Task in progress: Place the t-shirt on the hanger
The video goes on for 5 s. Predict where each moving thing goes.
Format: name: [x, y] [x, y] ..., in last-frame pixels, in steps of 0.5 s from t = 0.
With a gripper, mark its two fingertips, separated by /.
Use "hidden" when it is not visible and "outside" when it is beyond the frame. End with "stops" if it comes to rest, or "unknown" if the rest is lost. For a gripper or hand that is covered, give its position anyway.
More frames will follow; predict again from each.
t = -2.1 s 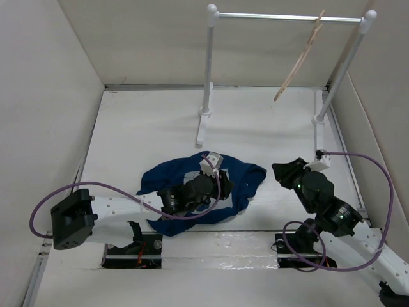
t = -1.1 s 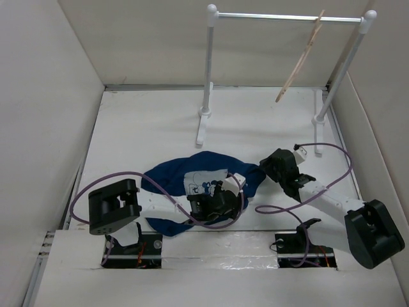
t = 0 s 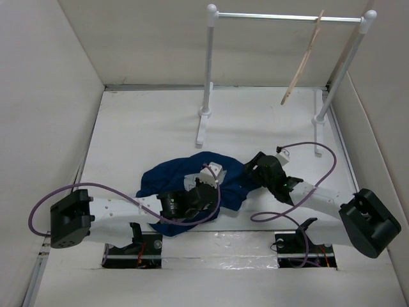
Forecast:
navy t-shirt with cartoon print: [195, 189] [192, 189] [189, 181] [196, 180] [199, 181] stops
robot's left gripper: [217, 190]/[219, 191] [211, 192]/[213, 193] [198, 186]/[200, 187] [215, 196]/[217, 197] [214, 187]/[223, 190] [238, 164]/[240, 165] [242, 155]/[249, 159] [244, 157]/[247, 159] [243, 159]/[245, 160] [239, 152]/[242, 153] [238, 153]/[244, 157]
robot's right gripper: [244, 165]/[255, 173] [245, 172]/[245, 172] [220, 133]/[220, 133] [235, 134]/[235, 134] [238, 128]/[245, 130] [273, 141]/[273, 141] [270, 153]/[270, 153] [271, 152]/[272, 152] [267, 153]/[272, 155] [259, 154]/[267, 158] [258, 159]/[263, 162]

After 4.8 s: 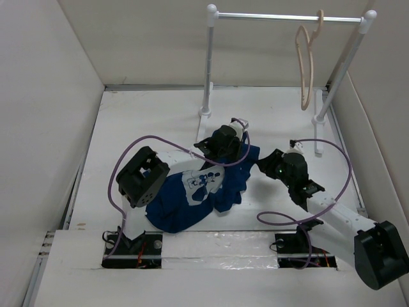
robot's left gripper: [241, 152]/[242, 153] [239, 153]/[245, 157] [240, 153]/[242, 154] [234, 147]/[236, 148] [237, 152]/[239, 152] [240, 149]/[242, 149] [243, 152]/[245, 152] stops
robot's right gripper: [257, 161]/[262, 163] [258, 158]/[264, 161] [257, 165]/[263, 168] [247, 158]/[254, 163] [257, 132]/[264, 136] [282, 102]/[282, 102] [297, 71]/[313, 78] [309, 66]/[326, 73] [330, 54]/[350, 66] [318, 65]/[327, 70] [311, 66]/[311, 66]

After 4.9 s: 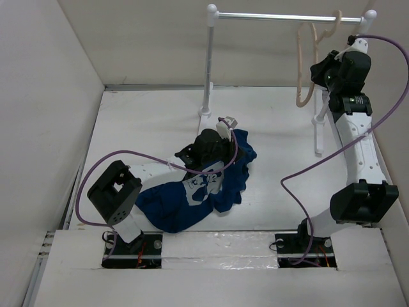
navy t-shirt with cartoon print: [198, 182] [198, 182] [198, 182] [197, 179] [195, 175] [193, 171] [192, 169] [192, 159] [190, 143] [192, 132] [194, 131]
beige clothes hanger: [311, 57] [313, 57] [309, 65] [279, 125] [268, 152] [259, 161] [245, 152] [227, 137] [208, 116] [207, 104] [215, 106]
robot's left gripper: [244, 153]/[245, 153] [244, 152]/[245, 153] [242, 152]/[244, 153] [234, 134]/[235, 134] [224, 119]/[226, 119] [224, 119]/[226, 119] [225, 118]/[227, 118] [209, 110]/[211, 110] [208, 119]/[209, 120] [203, 122]/[210, 124] [197, 92]/[209, 93]
robot's right gripper: [313, 67]/[313, 67] [312, 65]/[312, 65] [314, 79]/[314, 79] [285, 149]/[285, 149] [278, 175]/[278, 175] [273, 174]/[273, 174] [254, 167]/[254, 167] [241, 154]/[241, 154] [218, 135]/[218, 135] [217, 120]/[217, 120] [221, 136]/[221, 136]

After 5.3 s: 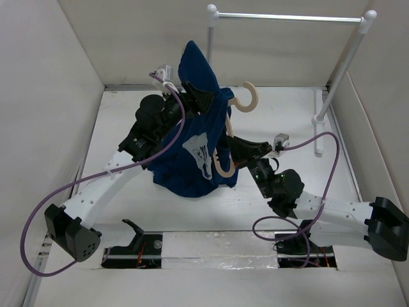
navy t-shirt with cartoon print: [195, 132] [196, 133] [204, 131] [207, 132] [207, 131] [204, 133] [200, 137] [199, 141] [198, 145] stops
beige clothes hanger: [217, 110] [219, 111] [231, 107] [232, 107] [228, 105] [220, 106] [211, 109] [210, 117] [208, 121] [205, 122] [200, 120]
robot's left gripper: [201, 94]/[214, 93] [204, 98]/[208, 98] [191, 107]/[205, 106] [205, 117]/[211, 118] [209, 123]/[210, 123] [208, 135]/[209, 135] [195, 123]/[204, 126] [195, 104]/[207, 101] [199, 98]/[210, 94] [204, 98]/[209, 95] [203, 104]/[205, 103]
robot's right gripper: [227, 135]/[227, 135] [226, 136]/[227, 136] [241, 133]/[241, 133] [242, 131]/[242, 131] [245, 126]/[245, 126] [227, 122]/[227, 122] [225, 127]/[225, 127] [226, 135]/[227, 135] [224, 138]/[224, 138] [218, 137]/[218, 137] [213, 146]/[213, 146]

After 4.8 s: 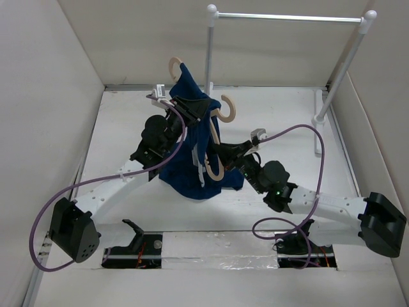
navy t-shirt with cartoon print: [196, 145] [195, 146] [194, 147] [193, 148] [192, 145] [191, 142] [194, 152] [197, 164] [199, 173] stops
beige clothes hanger: [202, 119] [197, 121] [192, 122] [191, 124] [190, 116] [192, 109] [197, 123] [199, 140] [202, 153] [201, 153] [207, 151]
robot's left gripper: [206, 100]/[209, 99] [199, 108]/[202, 107] [195, 108]/[197, 107] [192, 109]/[194, 108] [190, 99]/[192, 97] [191, 89]/[194, 89] [205, 122]/[207, 121] [206, 139]/[208, 138] [207, 140]/[209, 139] [206, 140]/[208, 138] [184, 126]/[194, 122]
robot's right gripper: [213, 143]/[213, 143] [216, 148]/[226, 143] [215, 167]/[223, 163] [207, 168]/[207, 168] [202, 192]/[202, 192] [211, 195]/[211, 195] [201, 183]/[201, 183] [206, 198]/[213, 194] [209, 179]/[213, 177] [209, 177]/[209, 177] [213, 177]/[213, 177]

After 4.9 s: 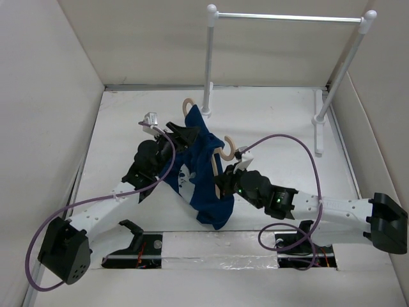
navy t-shirt with cartoon print: [199, 171] [199, 171] [199, 171] [198, 170] [199, 166] [208, 162] [226, 156] [238, 148] [259, 131] [285, 114] [303, 102]
beige clothes hanger: [207, 151] [207, 151] [207, 153] [209, 155] [215, 157] [230, 148] [248, 128] [266, 108] [298, 80] [328, 62] [338, 48]
robot's left gripper: [188, 131]/[198, 127] [185, 112]/[196, 109] [190, 110]/[193, 109] [187, 99]/[190, 98] [174, 86]/[176, 86] [171, 74]/[173, 73] [172, 67]/[174, 66] [177, 114]/[184, 112] [188, 150]/[189, 150] [192, 155]/[193, 155] [192, 156]/[194, 157]
robot's right gripper: [213, 177]/[213, 177] [213, 178]/[213, 178] [214, 181]/[214, 181] [217, 183]/[217, 183] [224, 184]/[224, 184] [237, 182]/[237, 182] [264, 153]/[265, 153] [272, 128]/[272, 128] [306, 80]/[306, 80] [324, 69]/[324, 69] [341, 46]/[341, 47]

